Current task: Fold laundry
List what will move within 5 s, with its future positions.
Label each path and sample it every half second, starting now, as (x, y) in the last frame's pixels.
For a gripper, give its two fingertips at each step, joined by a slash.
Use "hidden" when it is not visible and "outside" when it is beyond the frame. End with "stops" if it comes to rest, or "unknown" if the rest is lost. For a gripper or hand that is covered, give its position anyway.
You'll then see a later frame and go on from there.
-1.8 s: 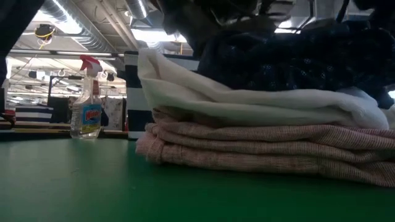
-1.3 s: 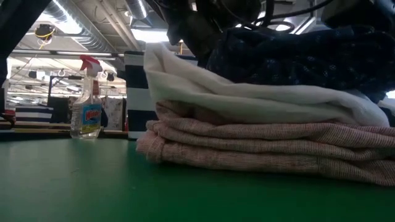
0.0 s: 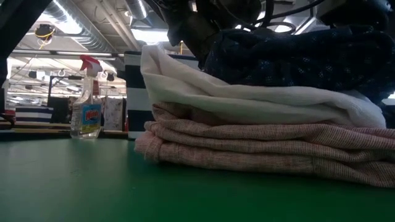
pink striped folded garment: (275, 147) (275, 147) (273, 148) (270, 150) (268, 149) stops
white folded garment: (254, 96) (254, 97) (252, 98) (249, 98) (249, 96) (251, 94) (254, 91) (256, 89) (257, 88) stops
navy patterned folded garment: (301, 60) (300, 60) (299, 61) (299, 60) (301, 61) (305, 61) (309, 59) (312, 58) (313, 58) stops
left gripper: (226, 86)/(235, 84) (226, 86)/(235, 84) (225, 87)/(233, 84) (225, 85)/(235, 81) (217, 79)/(235, 73) (205, 68)/(224, 58) (194, 53)/(209, 39) (183, 47)/(200, 36) (172, 47)/(196, 42) (165, 47)/(200, 41) (153, 93)/(201, 68)
right gripper: (367, 105)/(363, 93) (370, 101)/(365, 83) (368, 88)/(362, 68) (360, 72)/(352, 53) (355, 70)/(347, 50) (354, 72)/(345, 51) (352, 73)/(343, 52) stops

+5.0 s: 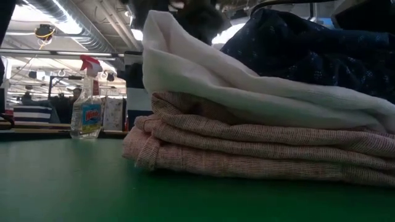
pink striped folded garment: (267, 147) (267, 147) (270, 148) (273, 147) (273, 152) (234, 99) (199, 55) (182, 48) hidden hidden hidden
white folded garment: (259, 86) (257, 86) (261, 85) (265, 82) (262, 86) (229, 56) (198, 32) (183, 36) (183, 59) hidden hidden
navy patterned folded garment: (315, 57) (312, 55) (317, 54) (323, 53) (324, 57) (267, 30) (217, 9) (198, 20) (199, 55) hidden hidden
left gripper: (153, 93)/(201, 68) (149, 125)/(182, 96) (174, 123)/(194, 86) (191, 118)/(209, 80) (196, 111)/(209, 83) (187, 75)/(195, 53) (178, 46)/(182, 30) (170, 46)/(173, 34) (161, 65)/(165, 57) (162, 80)/(168, 73) (159, 75)/(169, 69)
right gripper: (351, 75)/(341, 52) (350, 79)/(341, 54) (348, 86)/(339, 58) (346, 91)/(339, 67) (341, 93)/(336, 71) (280, 64)/(277, 45) (226, 41)/(226, 25) (207, 43)/(206, 32) (207, 67)/(203, 59) (202, 82)/(197, 74) (206, 77)/(196, 67)

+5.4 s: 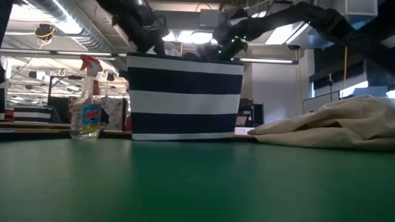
left gripper: (154, 67)/(169, 63) (129, 33)/(155, 33) (126, 16)/(147, 10) (124, 17)/(137, 7) (127, 24)/(131, 10) (129, 31)/(124, 14) (117, 47)/(109, 31) (112, 57)/(101, 43) stops
right gripper: (211, 69)/(195, 58) (219, 57)/(207, 52) (231, 30)/(220, 23) (260, 28)/(250, 21) (291, 38)/(279, 29) (322, 47)/(307, 38) (322, 60)/(307, 53) (318, 63)/(305, 55) (322, 64)/(309, 57) stops

